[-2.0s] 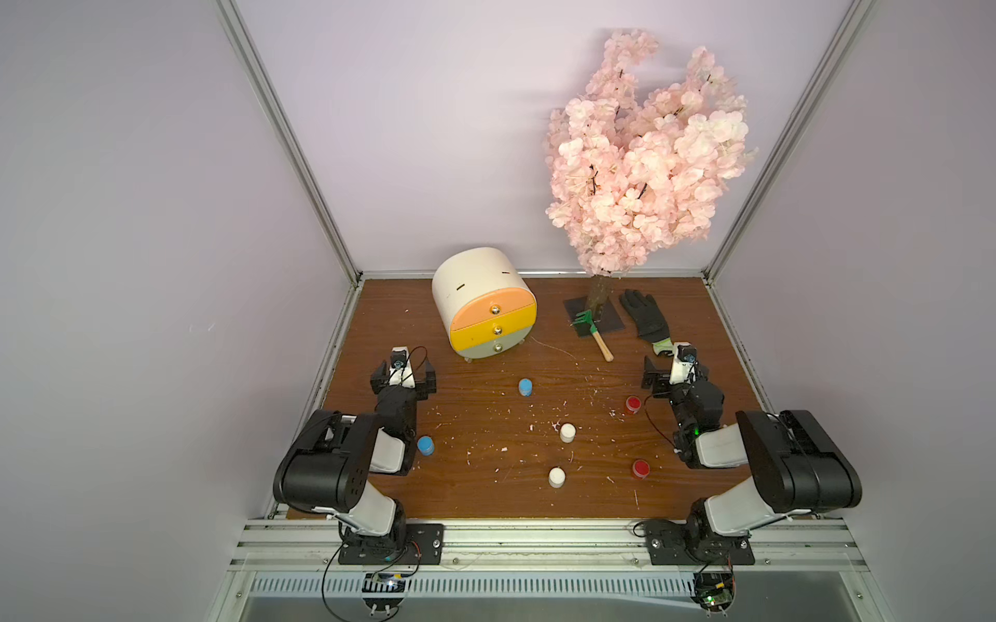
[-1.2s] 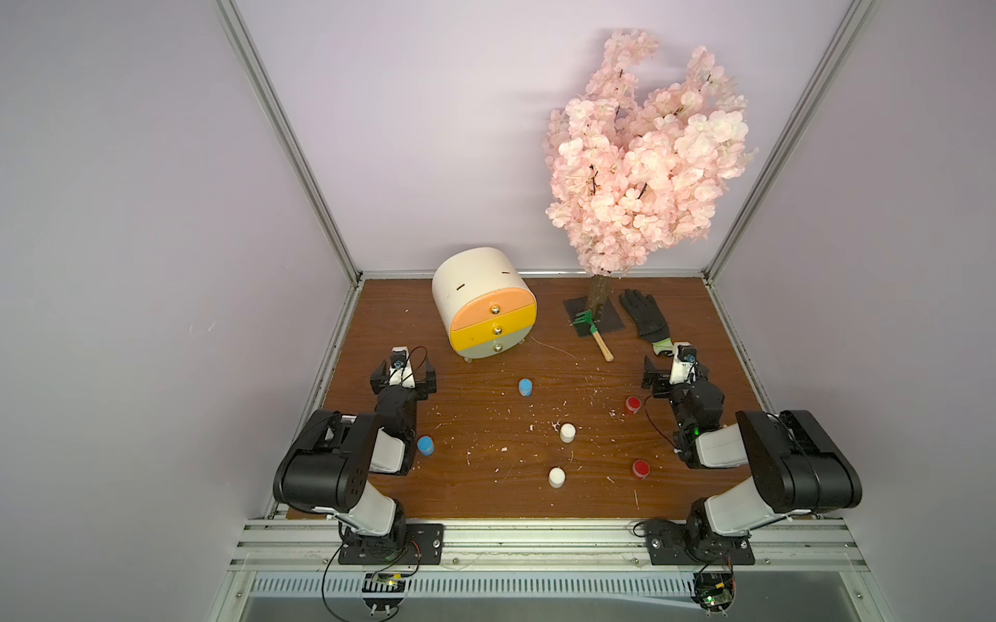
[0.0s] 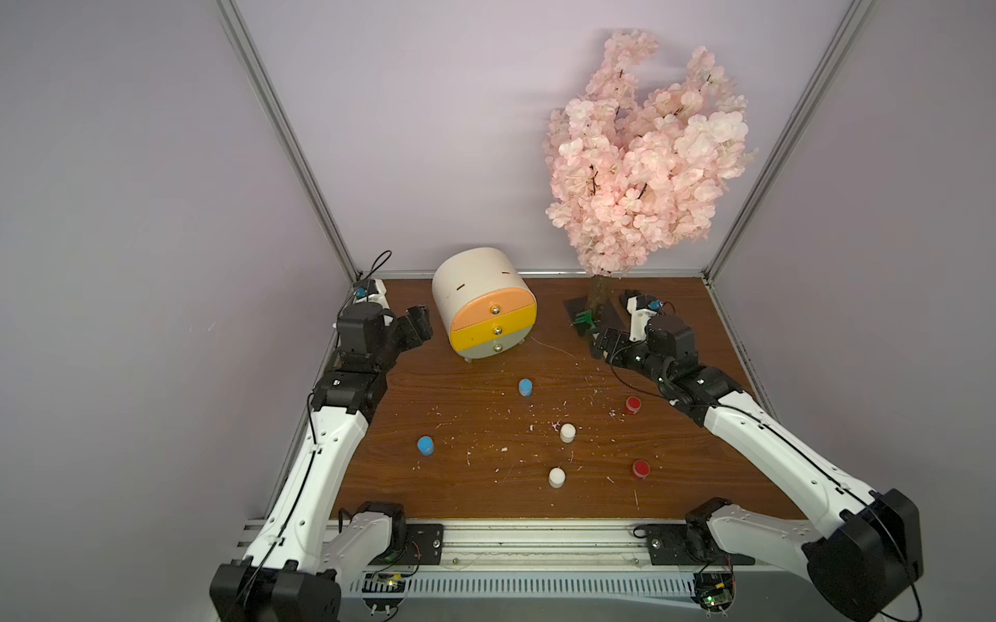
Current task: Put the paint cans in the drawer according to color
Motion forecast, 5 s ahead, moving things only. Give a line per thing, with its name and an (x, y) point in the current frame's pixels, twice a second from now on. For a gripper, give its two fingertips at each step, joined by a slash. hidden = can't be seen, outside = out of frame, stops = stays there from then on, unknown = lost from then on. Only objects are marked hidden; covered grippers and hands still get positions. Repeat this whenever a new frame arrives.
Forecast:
robot's left gripper: (394, 319)/(426, 307) (445, 278)/(462, 274) (465, 286)/(476, 285) (464, 292)/(474, 291) (461, 292)/(472, 292) (460, 293)/(471, 292) (460, 292)/(470, 291) (469, 265)/(476, 263) (473, 273)/(480, 272) stops
robot's right gripper: (586, 329)/(614, 335) (495, 328)/(513, 328) (487, 314)/(502, 315) (484, 312)/(499, 313) (484, 308)/(496, 309) (488, 308)/(495, 309) (488, 310)/(497, 310) (486, 306)/(498, 310) stops

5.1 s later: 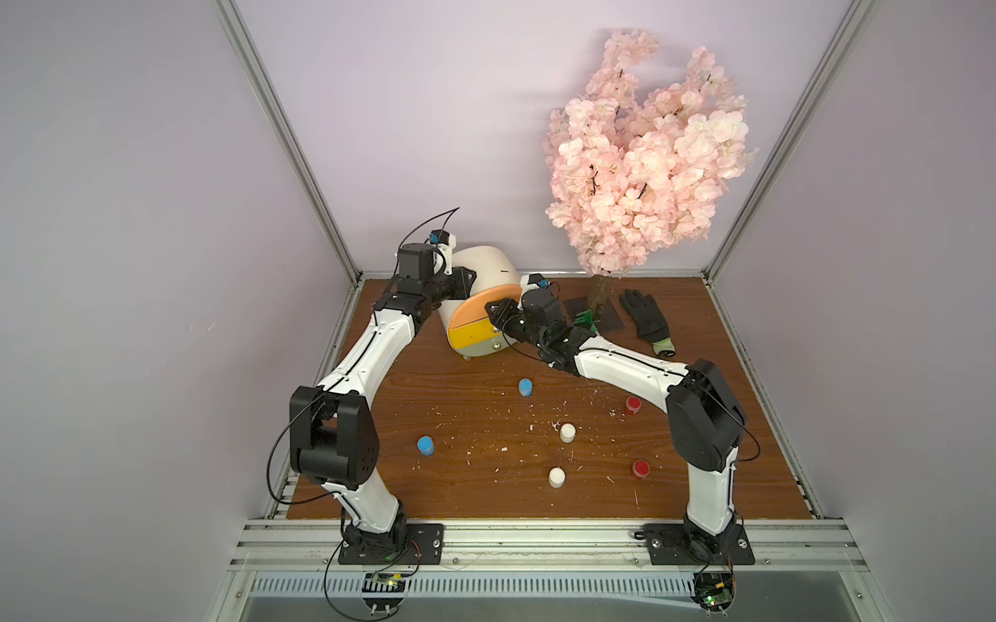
robot's left gripper: (470, 277)/(477, 276) (467, 277)/(475, 277) (466, 278)/(474, 277) (464, 277)/(474, 277) (438, 289)/(465, 285) (399, 376)/(432, 365) (406, 434)/(425, 425) (411, 447)/(431, 438) (416, 447)/(435, 438) (420, 440)/(433, 435) (422, 339)/(436, 337)
robot's right gripper: (486, 302)/(492, 306) (489, 304)/(494, 308) (494, 317)/(499, 321) (493, 324)/(502, 330) (521, 325)/(547, 334) (557, 348)/(594, 350) (558, 361)/(596, 360) stops

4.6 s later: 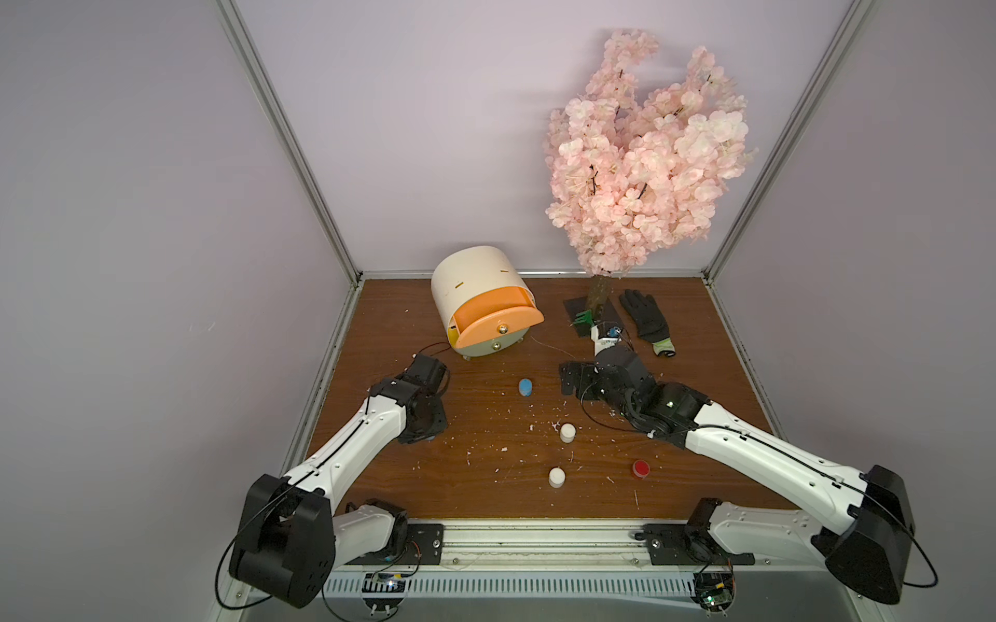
robot's left gripper: (422, 432)/(435, 427) (422, 325)/(436, 324) (447, 287)/(461, 288) (473, 297)/(486, 300) (477, 302)/(489, 305) (478, 305)/(492, 308) (476, 305)/(492, 308) (473, 286)/(490, 288) (499, 335)/(518, 345) (505, 366)/(520, 373) (519, 373)/(536, 380)
robot's right gripper: (557, 364)/(593, 364) (559, 364)/(595, 363) (535, 367)/(570, 361) (534, 368)/(568, 362) (538, 369)/(572, 364) (540, 369)/(574, 364) (543, 367)/(578, 362) (546, 368)/(581, 364) (574, 367)/(613, 368) (585, 372)/(623, 376) (583, 371)/(620, 376)

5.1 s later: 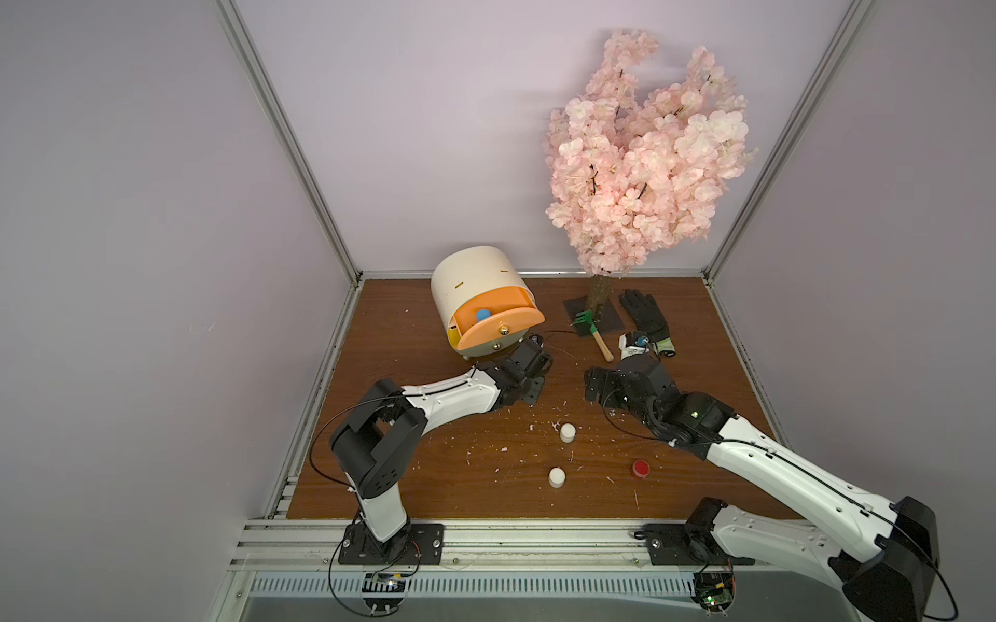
robot's left gripper: (519, 376)/(536, 383) (516, 382)/(534, 389) (519, 383)/(530, 387) (528, 360)/(540, 365) (522, 306)/(536, 311) (501, 301)/(514, 306) (496, 295)/(508, 299) (493, 298)/(506, 302) (491, 295)/(508, 299) (479, 268)/(491, 270) (472, 271)/(482, 272)
robot's right gripper: (582, 370)/(619, 375) (583, 368)/(620, 373) (584, 369)/(620, 374) (580, 370)/(615, 374) (534, 384)/(566, 375) (517, 379)/(550, 368) (515, 377)/(548, 366) (516, 375)/(550, 365) (516, 373)/(550, 363) (501, 348)/(530, 343) (485, 339)/(508, 335)

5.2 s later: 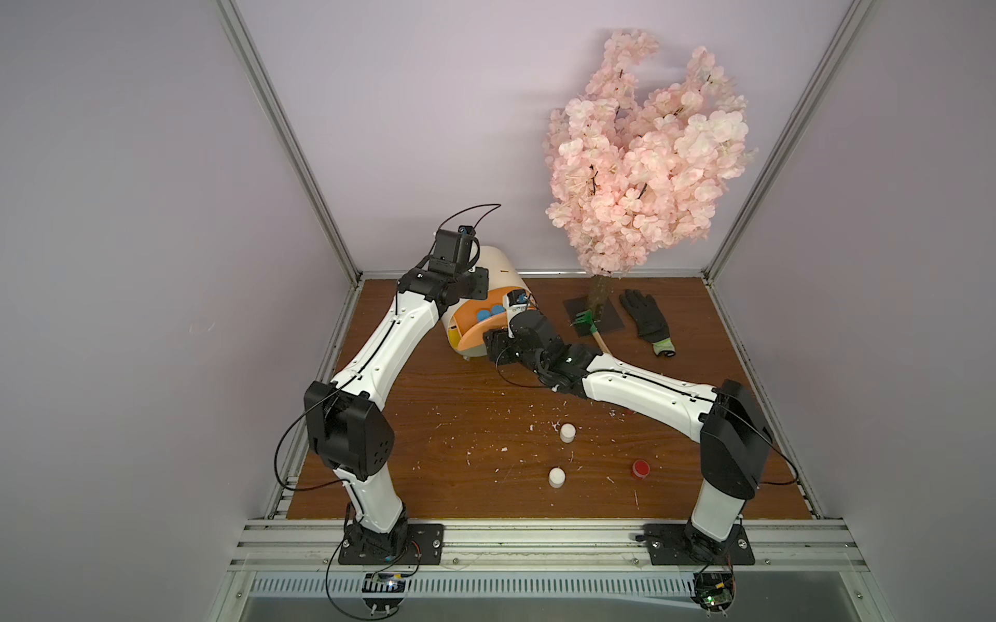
robot's right gripper: (481, 333)/(504, 329) (475, 319)/(496, 316) (473, 311)/(492, 309) (472, 310)/(492, 308) (489, 327)/(509, 326) (488, 328)/(504, 329) (483, 321)/(497, 322) (486, 322)/(495, 323) (492, 326)/(498, 327) (503, 343)/(510, 344) (501, 348)/(518, 350)

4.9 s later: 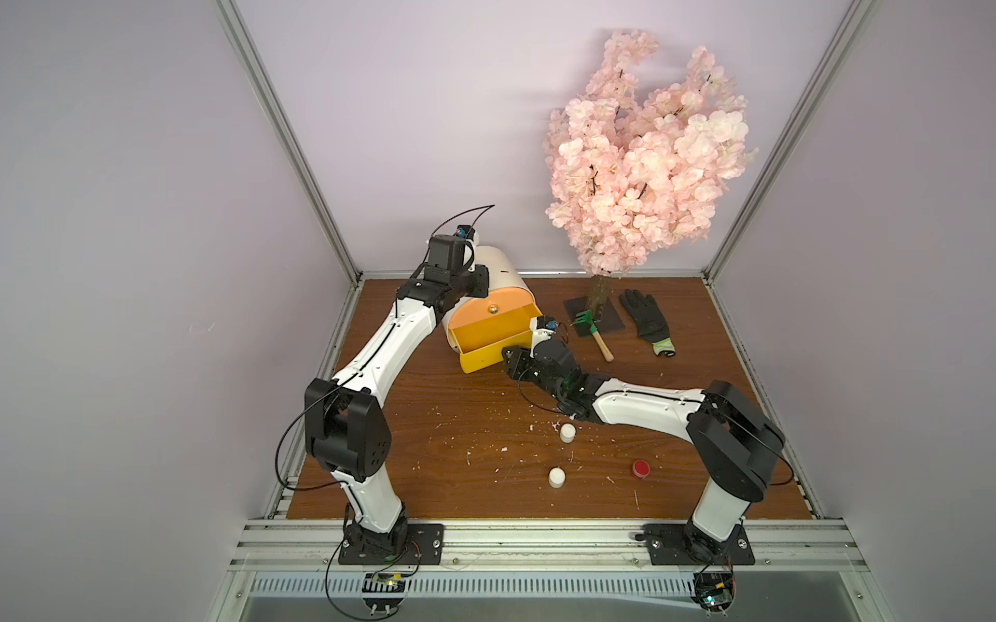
robot's left gripper: (477, 274)/(488, 275) (475, 280)/(492, 281) (510, 337)/(524, 344) (542, 446)/(553, 465) (552, 465)/(562, 489) (553, 470)/(560, 489) (549, 441)/(556, 453) (503, 333)/(515, 339) (486, 325)/(498, 329) stops
robot's right gripper: (500, 348)/(513, 349) (532, 342)/(562, 345) (592, 359)/(628, 368) (613, 358)/(648, 371) (618, 360)/(652, 374) (622, 357)/(656, 371) (613, 365)/(643, 376) (568, 385)/(600, 386) (564, 377)/(596, 377) stops

